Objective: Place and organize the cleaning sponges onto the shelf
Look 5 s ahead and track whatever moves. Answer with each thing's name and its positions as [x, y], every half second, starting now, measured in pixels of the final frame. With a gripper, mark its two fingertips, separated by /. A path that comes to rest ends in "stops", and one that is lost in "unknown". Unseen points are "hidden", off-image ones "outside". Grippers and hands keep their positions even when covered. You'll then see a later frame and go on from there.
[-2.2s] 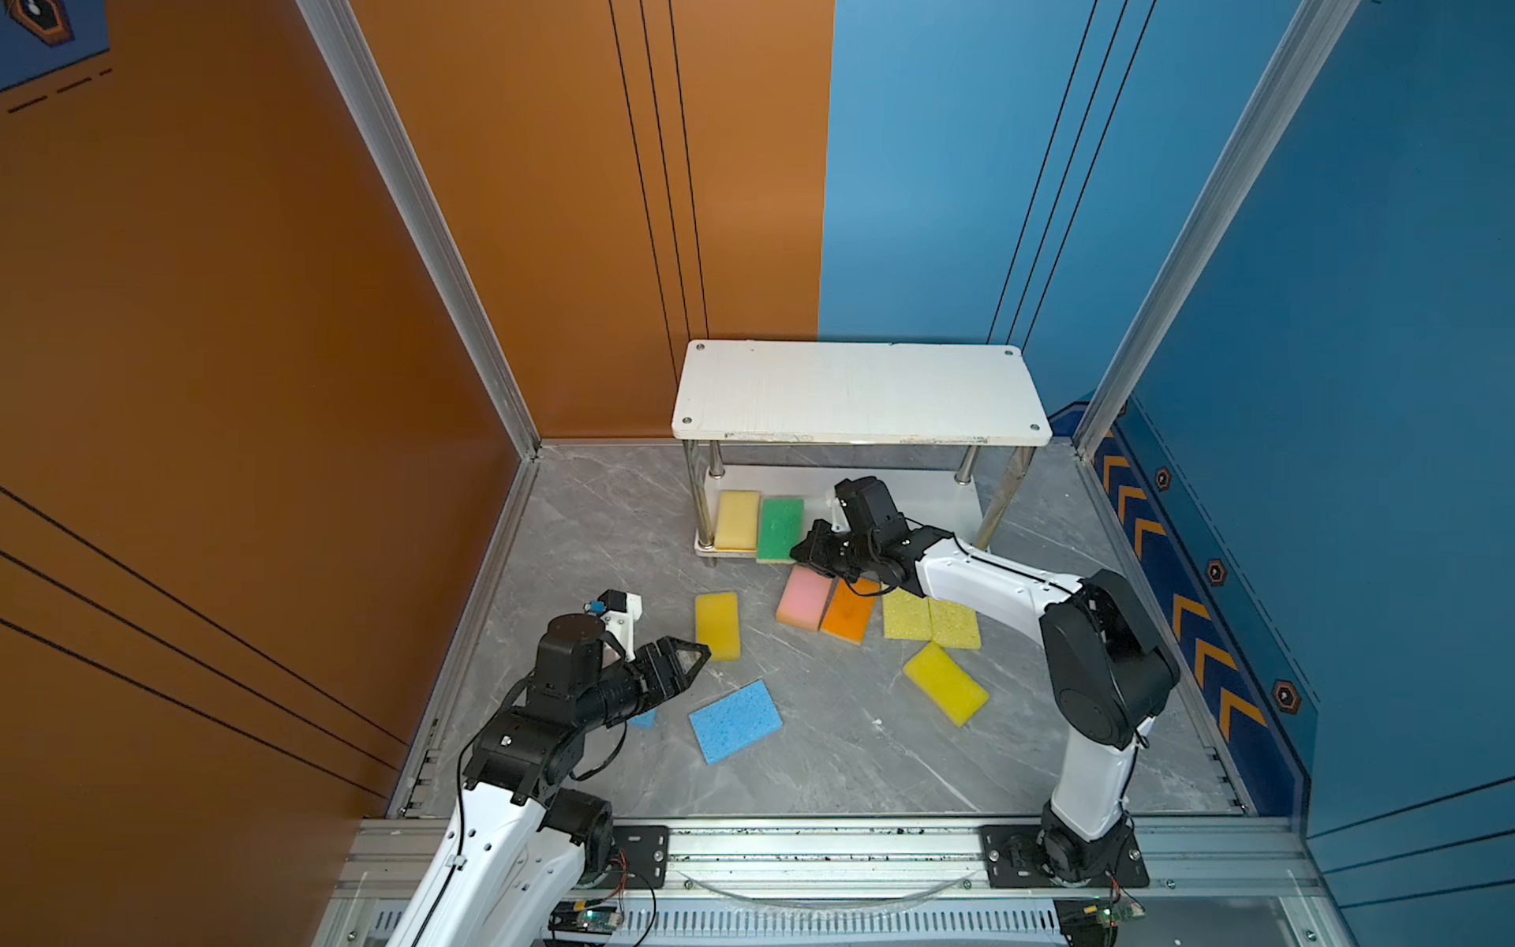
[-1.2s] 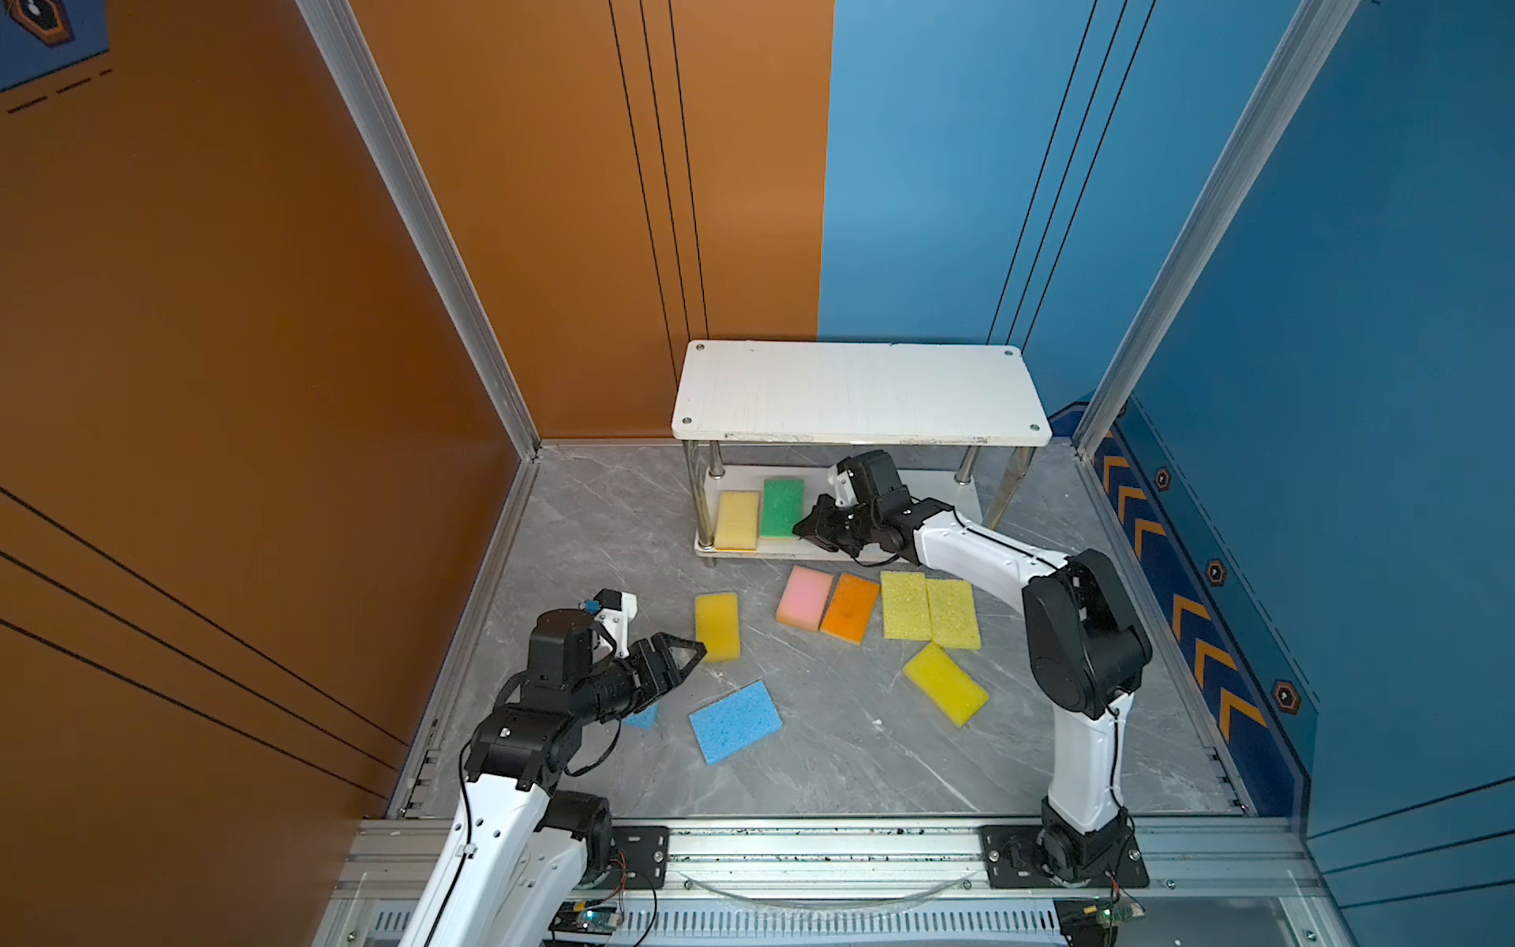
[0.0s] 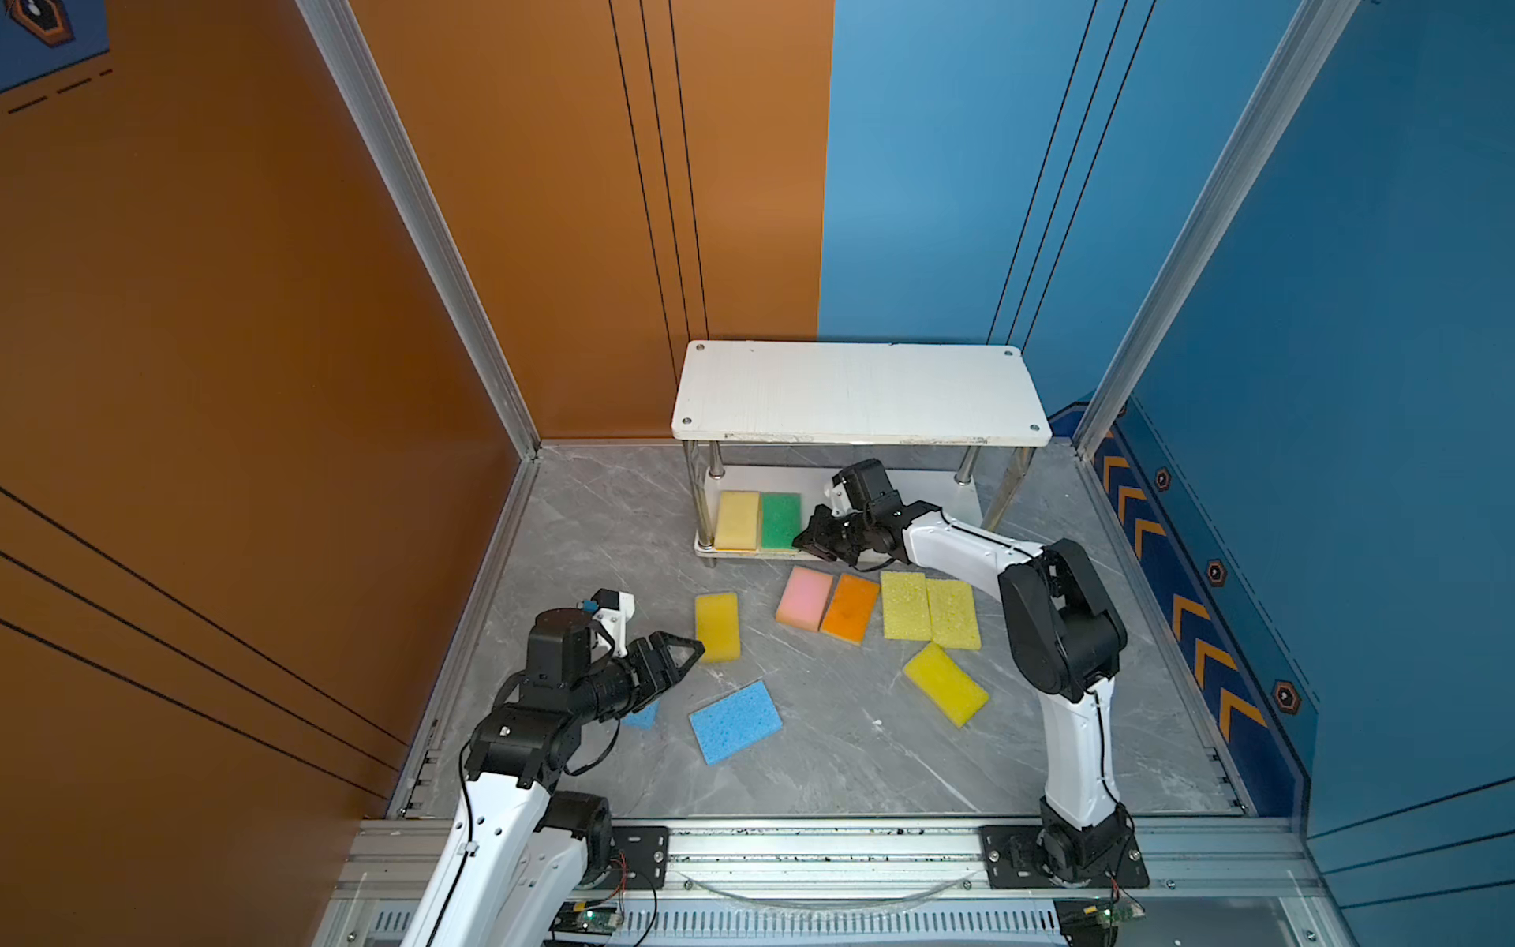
blue sponge: [734, 722] [734, 722] [734, 722] [733, 723] [731, 724] [746, 706] [783, 680] [801, 682] [802, 684] [801, 681] [794, 664]
robot's left gripper: [676, 667]/[702, 648] [676, 667]/[701, 648] [676, 668]/[702, 648] [679, 674]/[708, 652] [684, 676]/[712, 655] [686, 678]/[715, 657] [734, 696]/[771, 687] [754, 679]/[790, 675] [764, 669]/[798, 664] [782, 675]/[804, 671] [801, 666]/[803, 665]
robot's right gripper: [795, 543]/[796, 543] [787, 539]/[798, 545] [787, 539]/[808, 550] [755, 652]/[790, 651] [751, 725]/[782, 714] [770, 717]/[771, 716] [820, 670]/[820, 670] [843, 666]/[844, 665] [843, 666]/[843, 665] [840, 665]/[841, 664] [842, 659]/[851, 648]

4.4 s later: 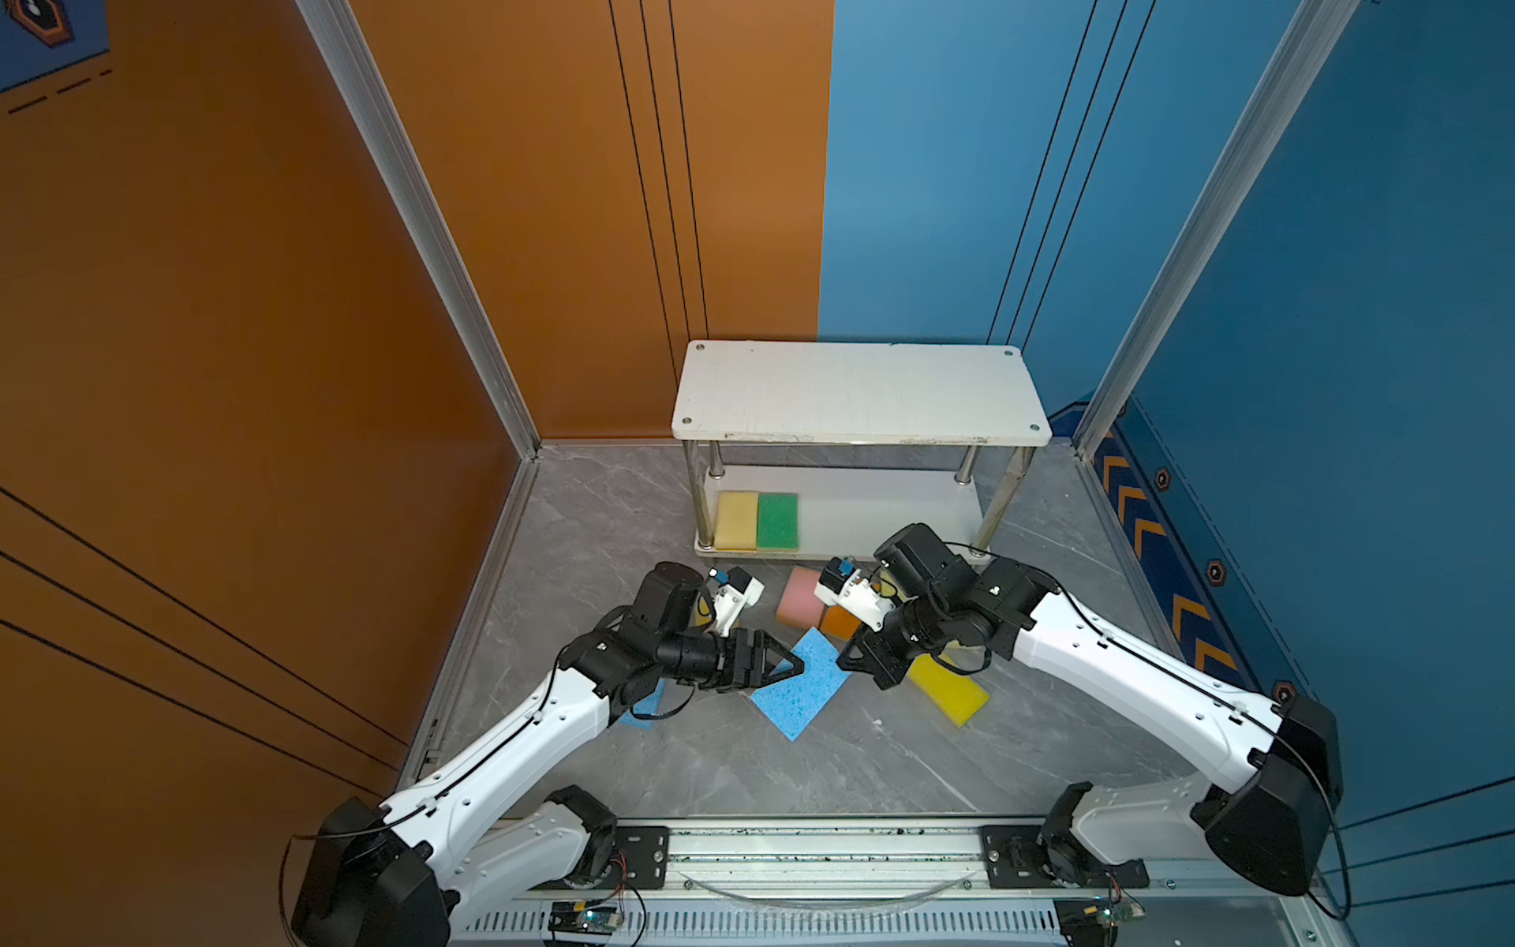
blue sponge: [802, 684] [795, 668] [788, 651] [758, 627] [750, 625] [755, 627] [755, 627] [755, 627] [759, 625] [798, 594] [848, 541]
robot's left gripper: [777, 673]/[803, 669] [799, 668]/[801, 668] [776, 642]/[778, 641] [743, 623]/[745, 621] [738, 621]/[739, 620] [741, 623]/[742, 621] [743, 624]/[744, 622] [743, 623]/[744, 622] [743, 622]/[744, 620] [717, 626]/[735, 605] [692, 649]/[720, 630]
robot's right gripper: [840, 664]/[841, 663] [843, 659]/[844, 658] [855, 616]/[883, 607] [805, 644]/[835, 643] [781, 655]/[803, 654] [775, 654]/[795, 654] [776, 654]/[796, 653] [775, 653]/[789, 654] [782, 652]/[784, 652] [819, 623]/[820, 623] [873, 564]/[874, 565]

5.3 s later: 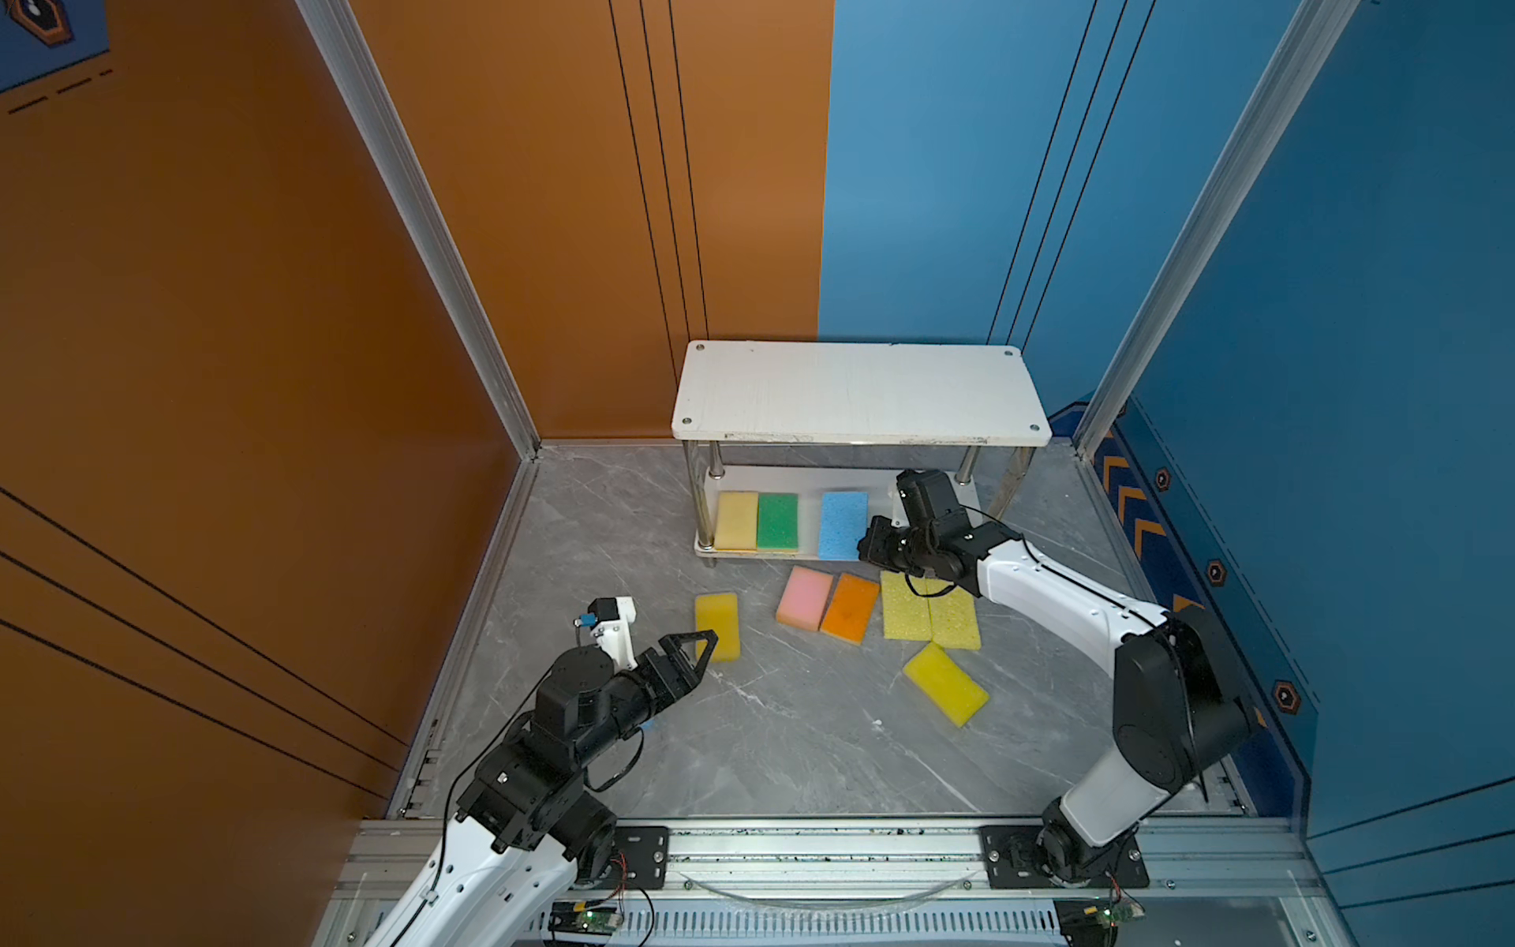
blue sponge: hidden hidden hidden hidden hidden hidden [623, 694] [623, 694] [624, 691] [645, 679] [721, 663]
robot's left gripper: [688, 655]/[715, 636] [679, 663]/[704, 642] [678, 667]/[703, 645] [678, 667]/[702, 644] [677, 667]/[701, 644] [662, 683]/[692, 653] [622, 715]/[656, 660] [611, 745]/[631, 681] [613, 716]/[619, 684] [626, 696]/[627, 694] [711, 672]/[712, 670]
robot's right gripper: [861, 545]/[862, 546] [847, 542]/[848, 542] [841, 537]/[842, 538] [838, 537]/[839, 537] [830, 534]/[847, 540] [831, 536]/[851, 544] [837, 549]/[859, 555] [833, 572]/[856, 576] [832, 576]/[854, 580] [829, 575]/[851, 580] [748, 634]/[776, 630]

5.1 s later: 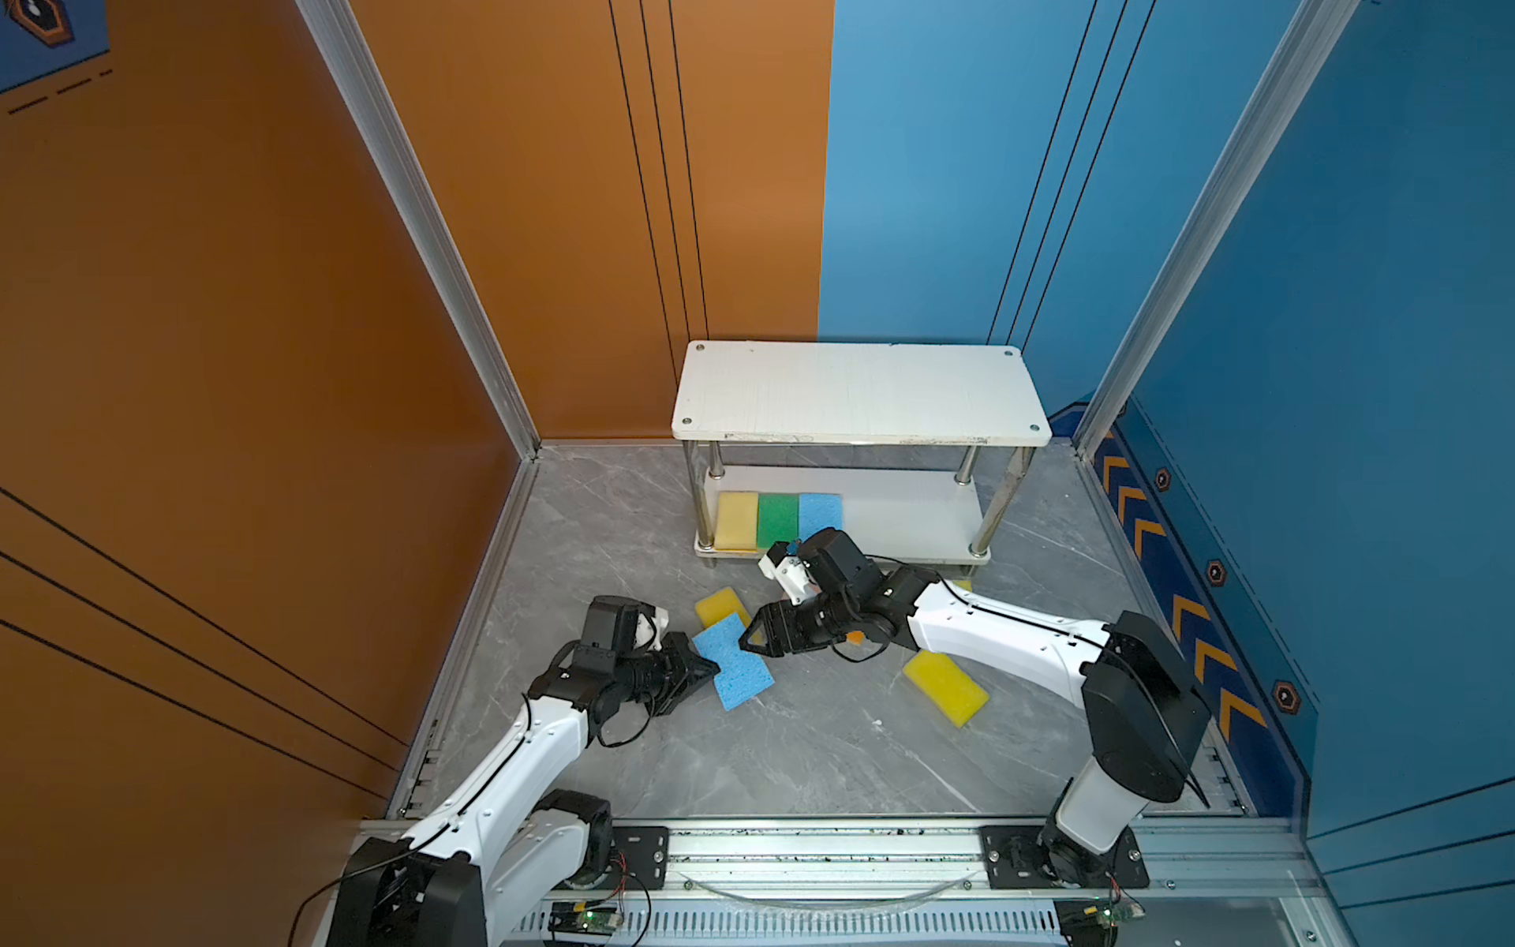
blue sponge: [731, 661] [743, 645] [756, 631] [773, 619] [790, 619] [792, 622] [791, 621] [801, 631] stops
robot's left gripper: [716, 669]/[717, 668] [727, 646]/[728, 645] [736, 644]/[737, 643] [736, 647]/[749, 624] [769, 610]/[778, 594] [775, 594]/[776, 593] [779, 595]/[780, 594] [792, 608]/[792, 607] stops
robot's right gripper: [742, 642]/[770, 639] [740, 647]/[762, 645] [748, 634]/[771, 634] [771, 623]/[773, 624] [787, 622]/[788, 622] [802, 623]/[819, 625] [825, 655]/[850, 653] [832, 633]/[853, 632] [828, 639]/[847, 637] [829, 641]/[840, 640] [834, 642]/[836, 642]

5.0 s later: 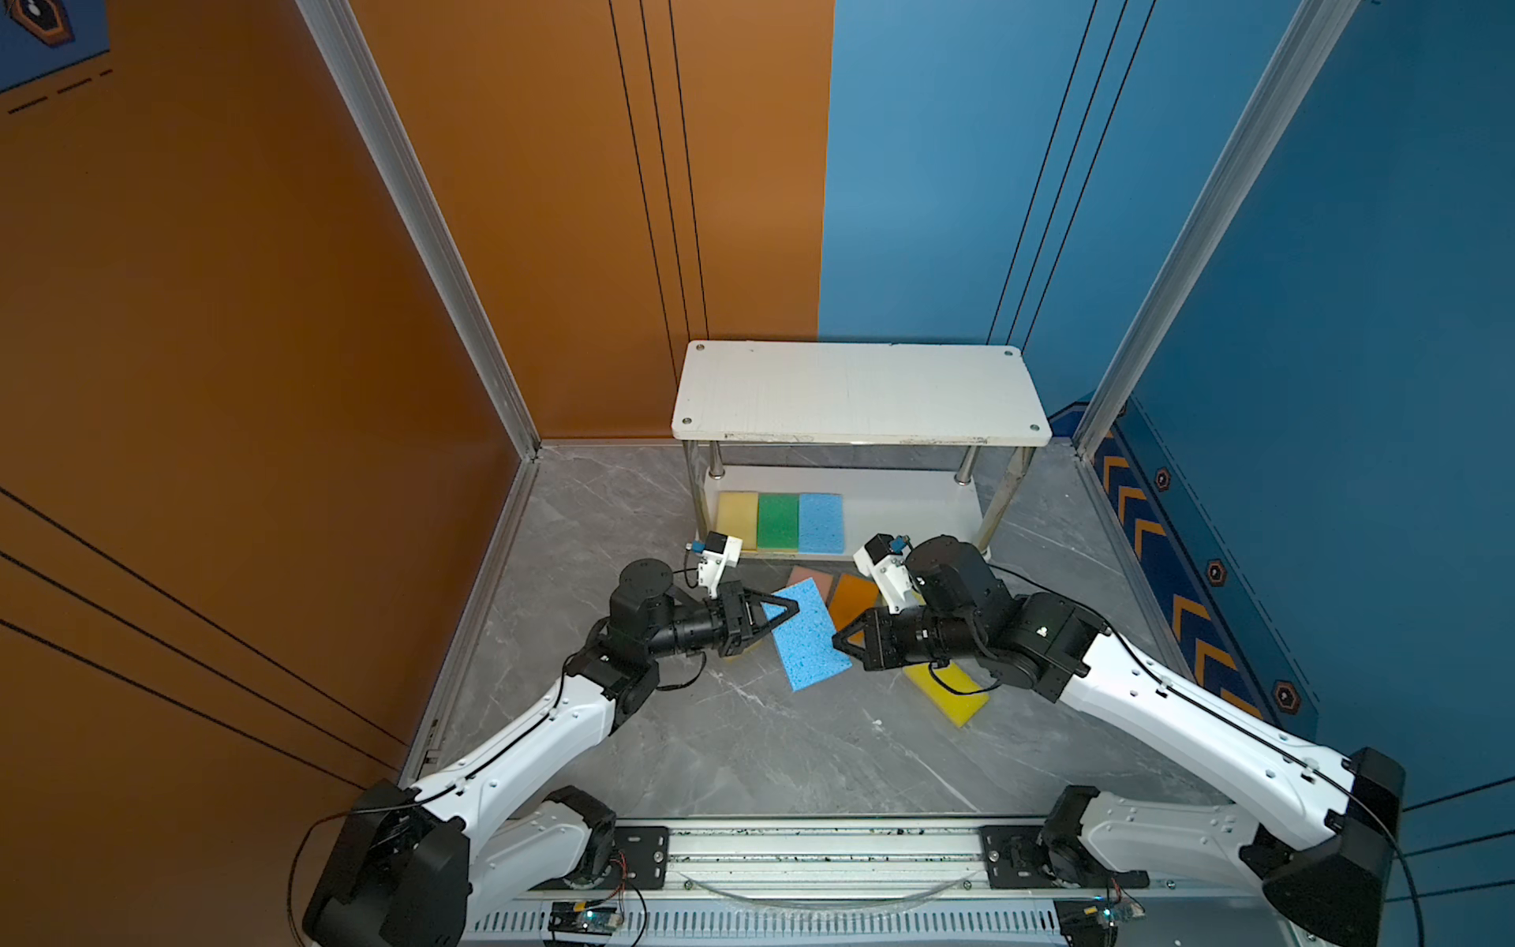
blue sponge: [807, 634] [836, 613] [878, 557] [877, 528] [880, 518] [873, 512] stops
robot's left gripper: [797, 609]/[798, 608] [783, 609]/[794, 591] [736, 630]/[767, 612] [714, 642]/[750, 623] [711, 648]/[745, 627] stops
robot's right gripper: [834, 642]/[836, 642] [861, 626]/[863, 626] [900, 570]/[901, 571] [898, 539]/[899, 539] [901, 531]/[902, 532] [892, 527]/[893, 527] [886, 524]/[887, 524] [884, 529]/[887, 530] [881, 529]/[895, 534] [875, 523]/[897, 531] [870, 516]/[893, 524]

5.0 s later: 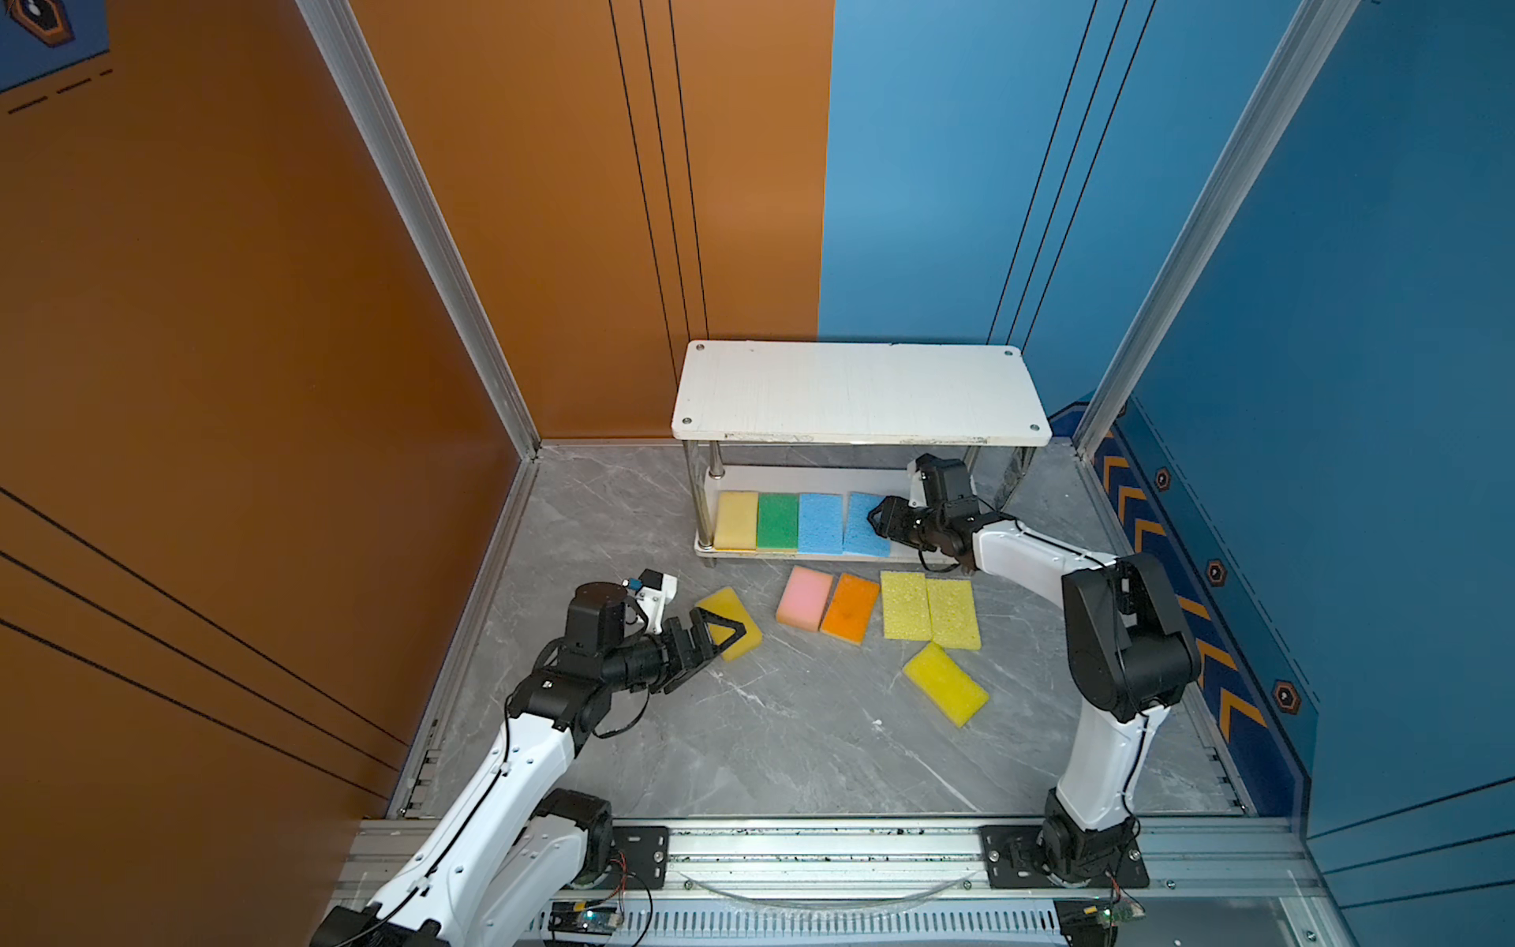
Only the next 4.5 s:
robot's right gripper: [870, 516]/[893, 524] [867, 510]/[890, 518] [864, 507]/[886, 516] [864, 507]/[887, 516] [864, 506]/[887, 516] [868, 505]/[890, 517] [871, 512]/[894, 523] [866, 515]/[889, 527] [877, 528]/[902, 539] [877, 563]/[907, 568]

